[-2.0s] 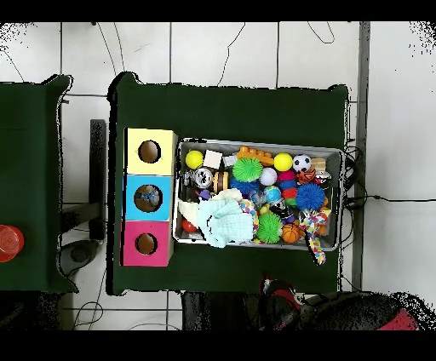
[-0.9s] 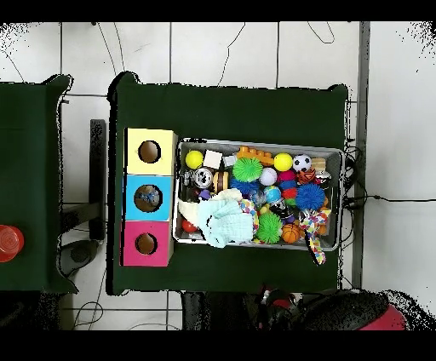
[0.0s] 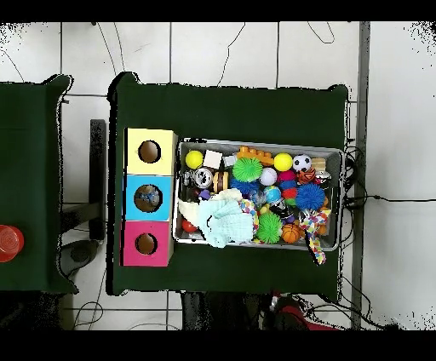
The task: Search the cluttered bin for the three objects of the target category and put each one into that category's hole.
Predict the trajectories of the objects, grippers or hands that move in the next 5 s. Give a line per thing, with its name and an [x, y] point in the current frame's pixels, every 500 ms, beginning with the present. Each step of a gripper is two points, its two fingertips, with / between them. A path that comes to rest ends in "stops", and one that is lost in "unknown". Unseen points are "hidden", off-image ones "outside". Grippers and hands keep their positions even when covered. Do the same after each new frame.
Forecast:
gripper: [278, 290]/[290, 294] [276, 290]/[288, 294] [269, 281]/[282, 285] [257, 280]/[270, 283] [249, 281]/[261, 284] [245, 280]/[257, 284] [247, 274]/[259, 278] [252, 271]/[264, 274] [253, 276]/[265, 280] [251, 267]/[262, 271] [244, 264]/[257, 267]

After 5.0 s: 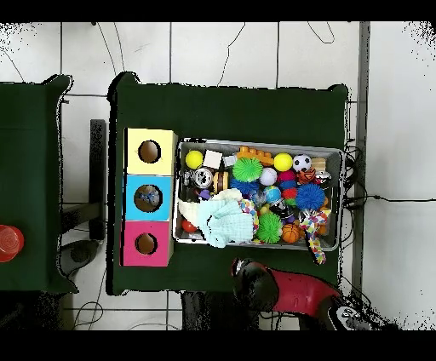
gripper: [247, 263]/[260, 267] [245, 267]/[258, 270] [257, 262]/[271, 266] [269, 242]/[284, 247] [275, 217]/[288, 221] [270, 201]/[283, 205] [264, 203]/[276, 208] [262, 195]/[274, 200] [259, 197]/[271, 202] [252, 201]/[264, 206] [245, 191]/[257, 197]

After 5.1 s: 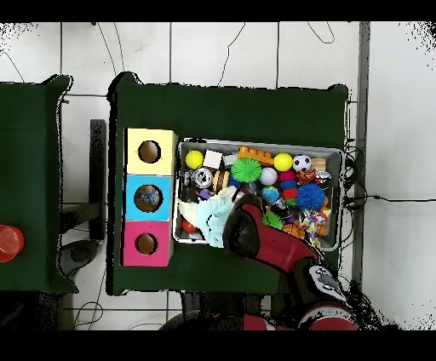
gripper: [250, 186]/[262, 191] [255, 189]/[267, 195] [258, 191]/[269, 198] [257, 192]/[267, 199] [260, 194]/[266, 198] [261, 194]/[265, 198] [260, 201]/[261, 201] [258, 206]/[258, 206] [246, 225]/[246, 225] [236, 240]/[236, 240] [237, 246]/[237, 246]

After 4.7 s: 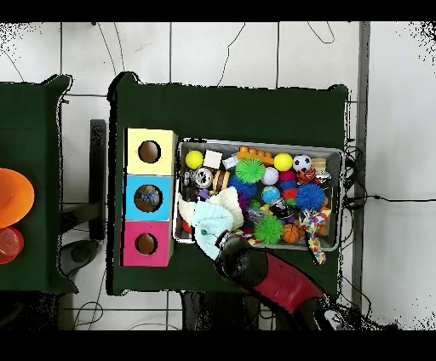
gripper: [234, 241]/[234, 241] [242, 250]/[242, 250] [256, 254]/[256, 254] [260, 250]/[260, 250] [269, 243]/[269, 243] [275, 235]/[275, 235] [279, 230]/[279, 230] [270, 233]/[270, 233] [271, 233]/[272, 234] [270, 229]/[279, 239] [273, 227]/[281, 238]

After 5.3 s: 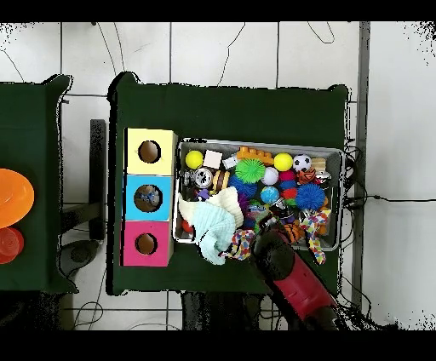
gripper: [276, 218]/[283, 229] [276, 197]/[282, 209] [270, 191]/[275, 202] [269, 190]/[274, 201] [272, 188]/[278, 200] [283, 171]/[289, 182] [274, 154]/[279, 166] [271, 155]/[276, 167] [267, 154]/[273, 165] [275, 154]/[282, 164] [288, 156]/[295, 165]

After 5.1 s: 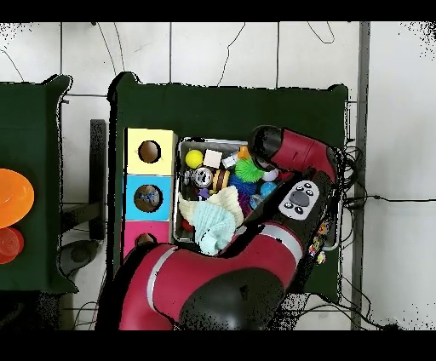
gripper: [288, 156]/[295, 165] [292, 155]/[299, 166] [301, 149]/[308, 161] [298, 137]/[306, 149] [272, 138]/[281, 150] [267, 151]/[276, 163] [268, 169]/[276, 181] [257, 173]/[265, 185] [255, 160]/[263, 172] [257, 173]/[264, 185] [253, 185]/[260, 198]

